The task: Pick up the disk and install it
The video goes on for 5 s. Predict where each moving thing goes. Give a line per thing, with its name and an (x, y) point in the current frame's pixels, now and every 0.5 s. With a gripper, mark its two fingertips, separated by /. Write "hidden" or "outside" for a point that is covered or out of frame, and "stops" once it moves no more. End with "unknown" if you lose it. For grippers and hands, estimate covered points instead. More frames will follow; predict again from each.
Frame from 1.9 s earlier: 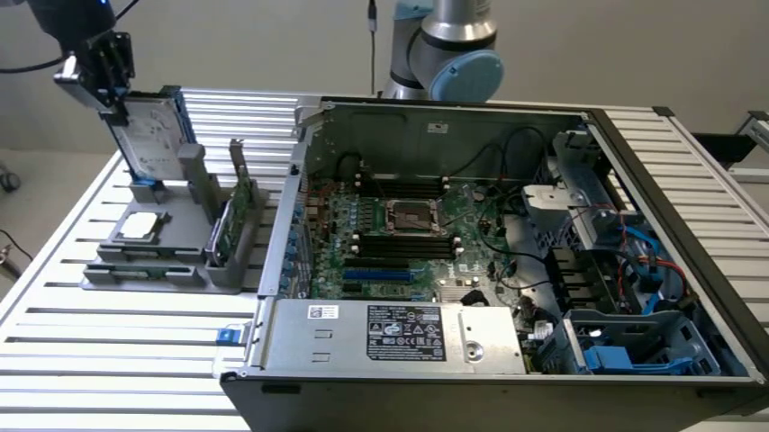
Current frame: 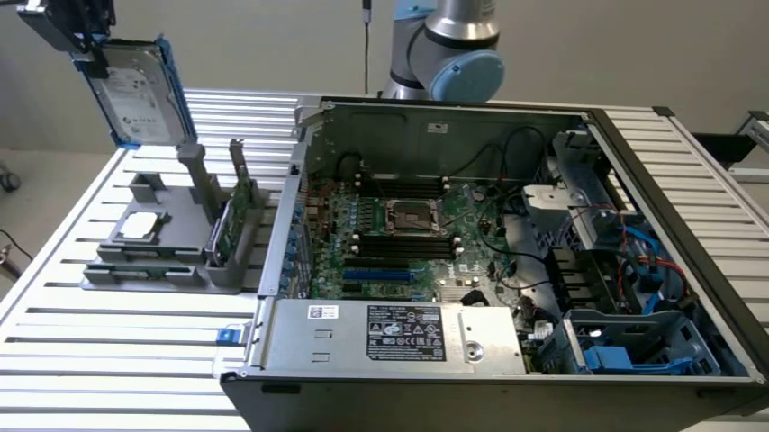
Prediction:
hard drive in blue caddy: (137, 94) (144, 83) (151, 73) (159, 62) (166, 52) (182, 48) (197, 44) (213, 40) (232, 40) (251, 43) (272, 46)
gripper: (112, 71)/(104, 80) (113, 57)/(105, 67) (119, 44)/(111, 54) (129, 31)/(121, 40) (140, 18)/(132, 27) (154, 8)/(146, 17) (170, 3)/(162, 12) (187, 1)/(181, 10) (207, 2)/(200, 11) (227, 4)/(221, 14) (248, 7)/(244, 17)

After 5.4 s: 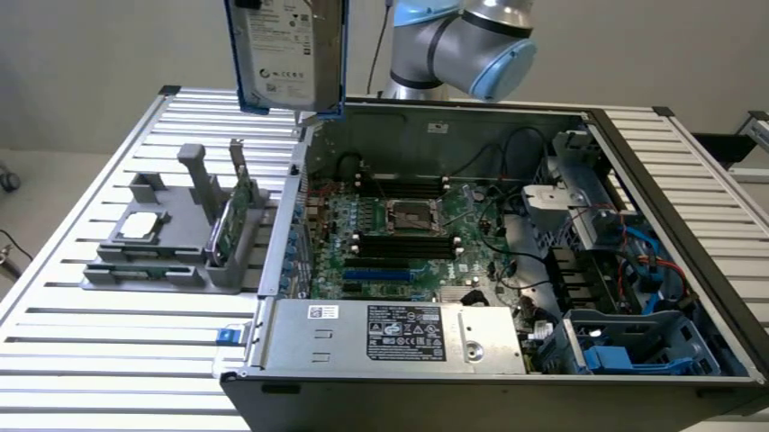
hard drive in blue caddy: (288, 48) (314, 52) (339, 56) (362, 61) (382, 65) (404, 69) (425, 73) (443, 79) (454, 88) (463, 96) (472, 104)
gripper: (266, 9)/(262, 19) (288, 12)/(285, 23) (312, 16)/(309, 27) (336, 20)/(335, 32) (360, 25)/(361, 37) (384, 32)/(385, 44) (402, 39)/(405, 52) (415, 47)/(418, 61) (423, 57)/(426, 71) (431, 67)/(435, 81) (438, 77)/(443, 91)

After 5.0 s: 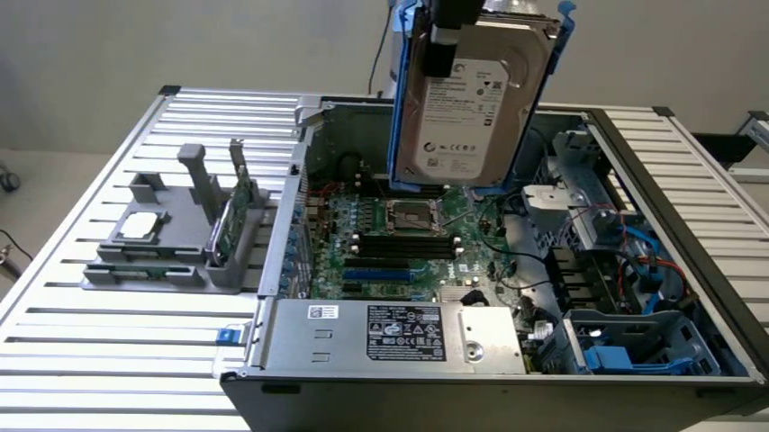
hard drive in blue caddy: (472, 104) (494, 110) (521, 116) (549, 127) (576, 139) (602, 152) (623, 170) (643, 188) (664, 206) (687, 222) (706, 236)
gripper: (438, 77)/(443, 91) (458, 82)/(463, 97) (485, 89)/(492, 104) (513, 100)/(521, 116) (538, 113)/(548, 129) (560, 127)/(572, 145) (581, 144)/(594, 164) (601, 161)/(616, 183) (625, 177)/(642, 201) (655, 190)/(674, 214) (684, 203)/(704, 228)

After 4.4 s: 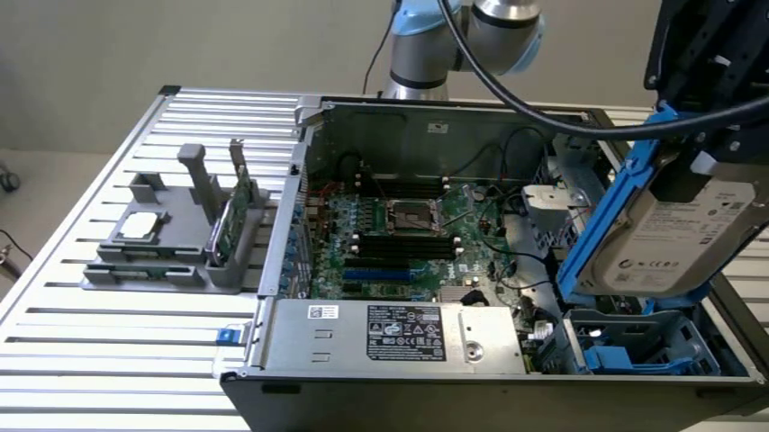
hard drive in blue caddy: (684, 220) (702, 233) (712, 243) (709, 248) (706, 253) (703, 257) (702, 260) (701, 260) stops
gripper: (649, 188)/(668, 212) (679, 200)/(699, 225) (686, 214)/(707, 239) (687, 215)/(707, 240) (684, 220)/(704, 245) (680, 225)/(699, 250) (675, 227)/(693, 252) (675, 227)/(693, 252) (675, 227)/(693, 252) (675, 227)/(693, 252) (670, 233)/(687, 258)

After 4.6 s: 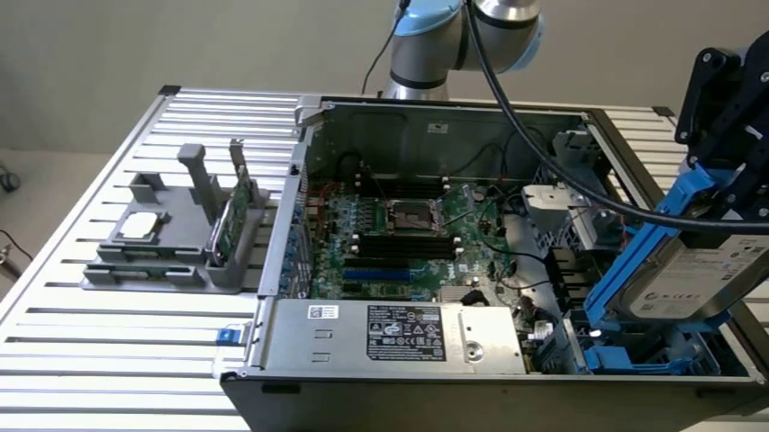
hard drive in blue caddy: (700, 262) (697, 265) (693, 269) (690, 273) (686, 276) (683, 280) (680, 284) (678, 286) (676, 287) stops
gripper: (675, 228)/(693, 253) (668, 234)/(685, 259) (667, 235)/(684, 259) (664, 238)/(680, 263) (661, 241)/(677, 265) (658, 244)/(674, 269) (655, 247)/(671, 271) (654, 249)/(670, 273) (652, 251)/(668, 275) stops

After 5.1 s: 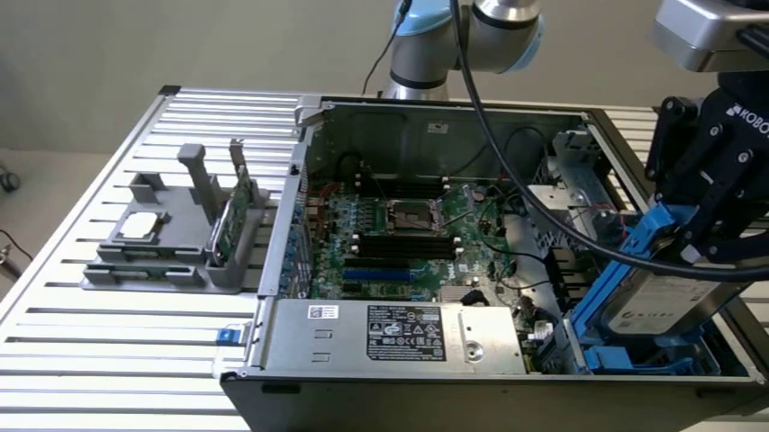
hard drive in blue caddy: (673, 292) (669, 297) (665, 303) (660, 308) (654, 315) (648, 322) (643, 328) (638, 333) (634, 338) (630, 344) (627, 347)
gripper: (647, 253)/(662, 277) (643, 257)/(658, 281) (638, 262)/(652, 286) (633, 268)/(647, 291) (627, 274)/(640, 297) (622, 279)/(635, 302) (617, 286)/(629, 308) (613, 292)/(625, 314) (610, 296)/(621, 319) (607, 301)/(618, 323) (604, 305)/(615, 328)

